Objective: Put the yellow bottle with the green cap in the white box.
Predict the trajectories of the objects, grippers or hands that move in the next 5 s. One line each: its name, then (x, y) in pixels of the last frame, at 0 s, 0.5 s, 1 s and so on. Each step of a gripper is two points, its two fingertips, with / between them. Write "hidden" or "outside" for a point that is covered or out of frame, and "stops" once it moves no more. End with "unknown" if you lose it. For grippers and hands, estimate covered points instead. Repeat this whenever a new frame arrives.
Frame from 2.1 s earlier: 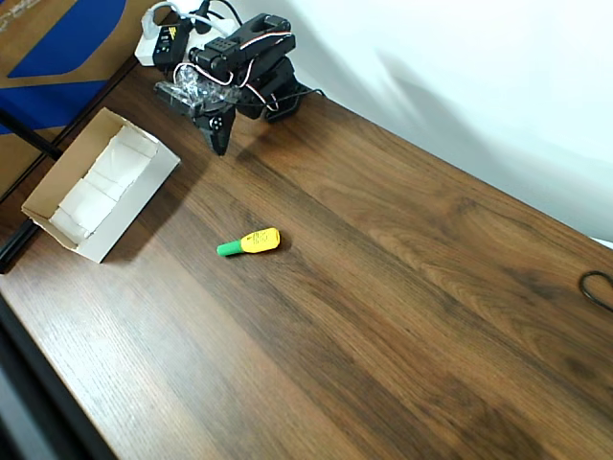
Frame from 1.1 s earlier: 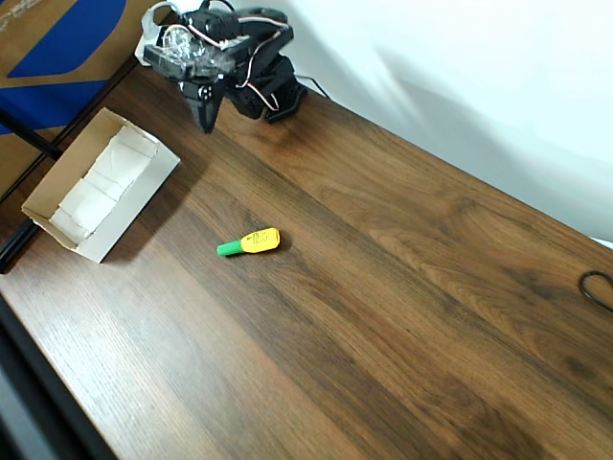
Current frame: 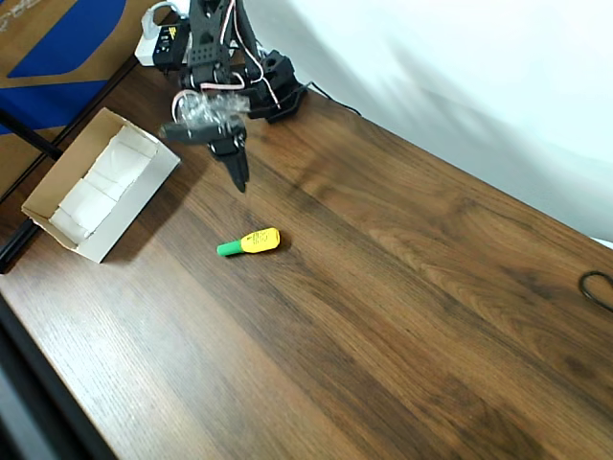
yellow bottle with green cap: (251, 242) (251, 242) (251, 242) (251, 243) (251, 245) (251, 245) (251, 245) (251, 238) (223, 220) (178, 197) (129, 161)
gripper: (220, 206)/(237, 204) (215, 233)/(250, 230) (242, 251)/(277, 244) (234, 254)/(266, 250) (227, 253)/(260, 250) (218, 267)/(252, 264) (218, 275)/(252, 273) (221, 276)/(238, 274) (201, 271)/(212, 271) (115, 215)/(126, 218) (70, 156)/(74, 162)

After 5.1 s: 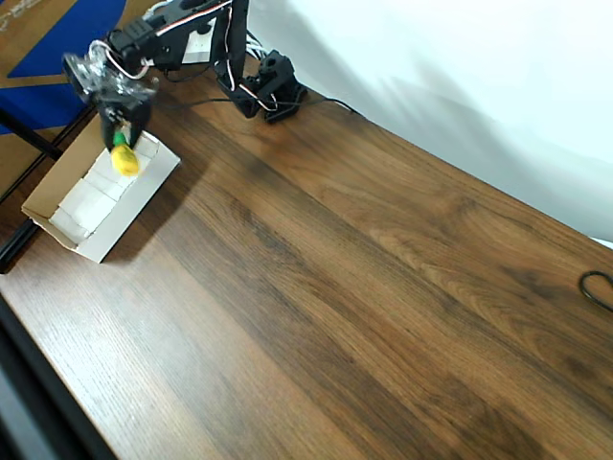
yellow bottle with green cap: (123, 155) (99, 124) (80, 135) (93, 157) (105, 173) (120, 185) stops
gripper: (65, 147)/(68, 154) (49, 104)/(47, 111) (31, 117)/(29, 124) (42, 154)/(42, 162) (46, 158)/(46, 171) (45, 145)/(45, 145) (60, 136)/(60, 136) (107, 120)/(107, 120) (139, 144)/(139, 144) (167, 160)/(167, 160) (181, 162)/(181, 162)

